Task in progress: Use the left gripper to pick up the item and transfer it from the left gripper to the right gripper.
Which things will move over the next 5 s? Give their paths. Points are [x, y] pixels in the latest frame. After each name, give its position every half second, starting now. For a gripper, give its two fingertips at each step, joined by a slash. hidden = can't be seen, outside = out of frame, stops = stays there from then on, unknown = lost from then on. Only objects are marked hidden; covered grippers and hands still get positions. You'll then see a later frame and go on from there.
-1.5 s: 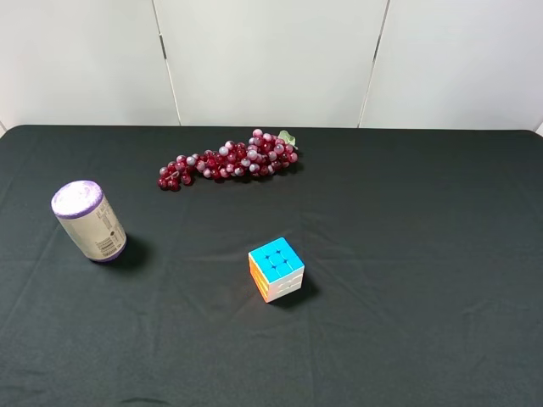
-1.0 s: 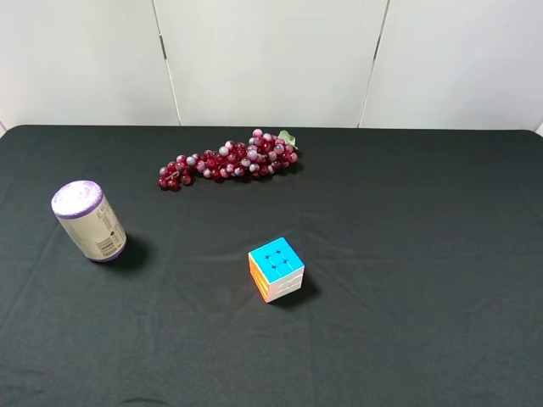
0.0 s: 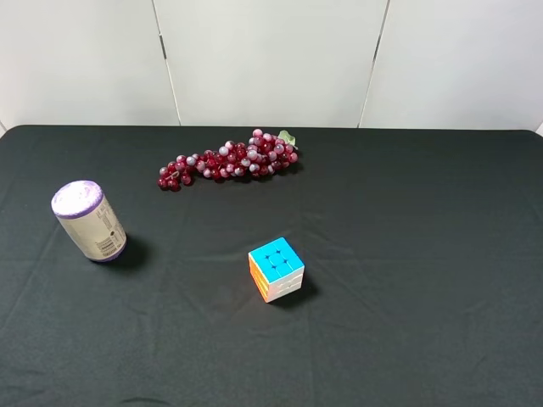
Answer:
purple bag roll with cream label: [89, 221] [89, 221] [89, 221] [89, 221] [89, 221] [89, 221] [89, 221] [89, 221] [92, 222] [94, 219] [104, 197]
left gripper: outside outside outside outside outside [107, 209]/[29, 210] [123, 223]/[48, 221] [128, 227]/[58, 225] [113, 226]/[68, 225] [115, 222]/[70, 221] [125, 194]/[80, 199]

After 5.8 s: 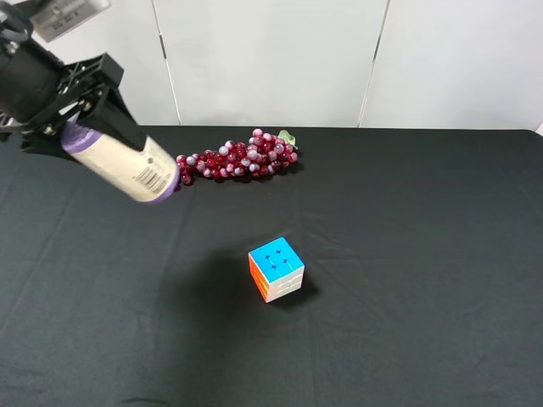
purple bag roll with cream label: [120, 160] [168, 155] [216, 150] [225, 152] [230, 153] stops
left gripper: [143, 148]/[97, 163] [183, 135]/[141, 162] [224, 122]/[186, 162] [231, 122]/[194, 164] [235, 122]/[199, 165] stops
right gripper: outside outside outside outside outside [369, 138]/[386, 139] [268, 154]/[294, 140] [236, 177]/[263, 143] [228, 196]/[256, 147] [225, 203]/[253, 150] [233, 198]/[252, 156]

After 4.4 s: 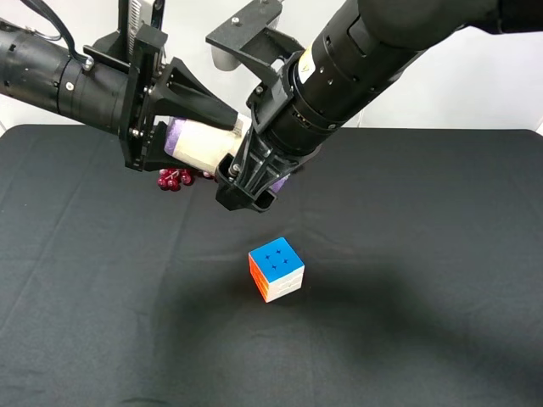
left gripper: [235, 122]/[199, 165] [235, 120]/[200, 164] [236, 119]/[201, 164] [241, 103]/[209, 173] [212, 92]/[182, 168] [157, 78]/[132, 151] [94, 61]/[66, 128] [64, 68]/[26, 125] outside outside outside
right gripper: [223, 204]/[253, 148] [233, 199]/[252, 156] [233, 198]/[252, 156] [233, 200]/[252, 157] [233, 201]/[252, 157] [232, 201]/[251, 157] [229, 200]/[249, 157] stops

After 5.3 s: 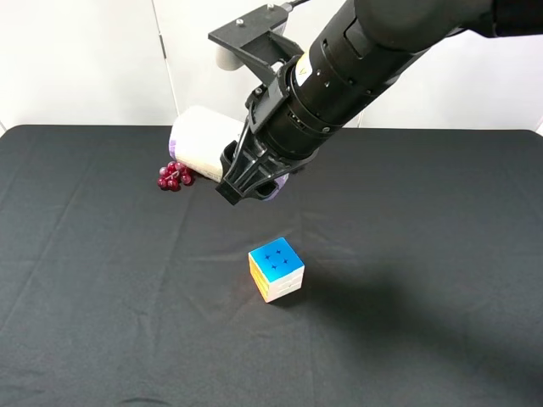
purple bag roll with cream label: [229, 152] [229, 151] [229, 151] [228, 151] [277, 146] [337, 147] [405, 154] [414, 194] [412, 222] [412, 225] [414, 234]
right gripper: [225, 198]/[247, 158] [224, 198]/[247, 157] [224, 197]/[246, 157] [223, 197]/[246, 157] [264, 181]/[285, 148] [319, 175]/[336, 147] [385, 177]/[398, 151] [396, 218]/[405, 190] [395, 247]/[407, 219] [395, 248]/[404, 217] [391, 246]/[397, 212]

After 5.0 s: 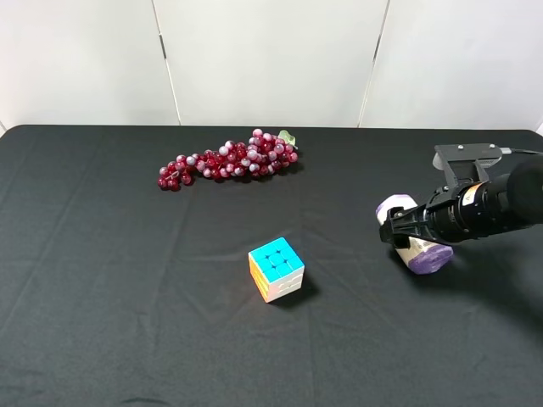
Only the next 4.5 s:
right gripper: [391, 246]/[397, 212] [409, 179]/[422, 158] [449, 152]/[462, 130] outside outside outside outside outside outside outside

